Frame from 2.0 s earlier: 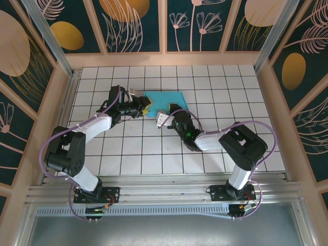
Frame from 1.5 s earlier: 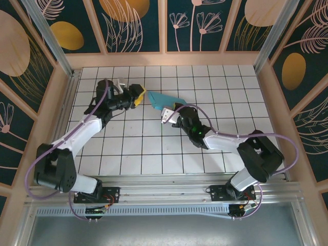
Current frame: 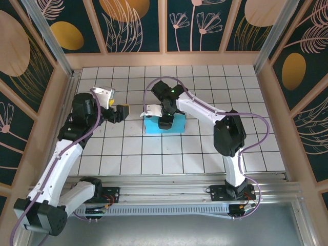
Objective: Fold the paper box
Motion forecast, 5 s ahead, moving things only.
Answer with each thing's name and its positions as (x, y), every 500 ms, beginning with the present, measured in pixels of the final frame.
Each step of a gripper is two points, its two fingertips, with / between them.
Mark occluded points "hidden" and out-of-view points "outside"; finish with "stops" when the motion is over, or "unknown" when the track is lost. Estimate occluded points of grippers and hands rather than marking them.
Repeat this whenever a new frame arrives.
robot's left gripper: (114, 100)/(127, 105) (119, 104)/(132, 108) (124, 105)/(134, 107) (130, 110)/(138, 111) (132, 113)/(140, 113) (133, 113)/(140, 112) (134, 112)/(141, 112) (140, 111)/(144, 111) (141, 112)/(143, 112) stops
robot's right gripper: (163, 126)/(163, 116) (160, 123)/(161, 112) (186, 96)/(193, 94) (190, 107)/(196, 108) (184, 114)/(188, 114) (184, 114)/(187, 114) stops

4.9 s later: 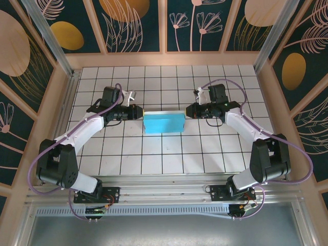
robot's left gripper: (142, 113)/(144, 113) (142, 114)/(144, 113) (142, 115)/(144, 115) (141, 115)/(145, 114) (141, 114)/(144, 113) (141, 115)/(144, 114) (141, 115)/(143, 114) (142, 115)/(144, 115) (142, 116)/(144, 116) (142, 120)/(144, 119) (142, 120)/(144, 119)

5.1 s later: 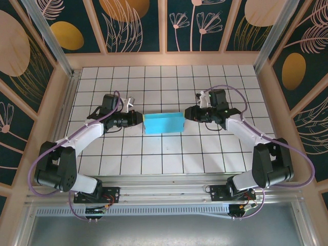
robot's left gripper: (142, 119)/(144, 119) (143, 119)/(144, 119) (143, 119)/(144, 119) (143, 119)/(144, 119) (142, 117)/(145, 116) (137, 115)/(141, 112) (138, 118)/(142, 114) (141, 119)/(143, 116) stops
robot's right gripper: (184, 115)/(187, 115) (186, 107)/(191, 110) (182, 109)/(187, 114) (183, 111)/(185, 113) (182, 110)/(184, 112) (182, 110)/(184, 112) (182, 110)/(184, 112) (181, 110)/(183, 112) (181, 111)/(184, 114) (179, 110)/(185, 115) (182, 113)/(185, 116)

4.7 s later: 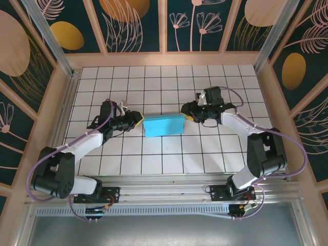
blue paper box: (165, 126) (165, 126) (166, 126) (167, 127) (167, 127) (167, 127) (167, 127) (167, 128) (168, 140) (169, 147) (168, 146)
robot's left gripper: (142, 119)/(144, 117) (142, 120)/(144, 118) (142, 124)/(145, 120) (142, 126)/(147, 121) (145, 125)/(147, 123) (146, 125)/(146, 125) (142, 125)/(146, 121) (145, 124)/(145, 123) (140, 134)/(143, 131) (140, 144)/(146, 139) (148, 149)/(152, 147)
robot's right gripper: (180, 112)/(185, 116) (182, 113)/(184, 115) (183, 111)/(188, 114) (184, 117)/(188, 120) (185, 117)/(187, 118) (186, 118)/(187, 119) (186, 117)/(188, 118) (186, 118)/(188, 119) (192, 130)/(195, 132) (186, 141)/(192, 145) (184, 145)/(188, 147)

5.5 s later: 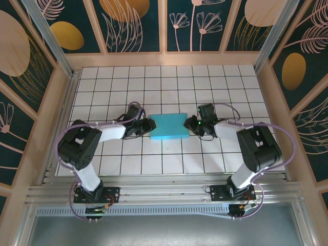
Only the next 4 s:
blue paper box: (170, 126) (167, 98) (165, 85) stops
robot's left gripper: (151, 129)/(155, 127) (149, 96)/(153, 94) (148, 87)/(152, 85) (147, 88)/(154, 84) (143, 82)/(154, 77) (112, 77)/(129, 74) (93, 116)/(112, 112) (78, 121)/(97, 116) (86, 111)/(104, 108)
robot's right gripper: (184, 126)/(188, 128) (180, 97)/(183, 99) (179, 82)/(181, 85) (177, 82)/(182, 86) (177, 71)/(187, 77) (201, 68)/(218, 72) (221, 112)/(238, 115) stops

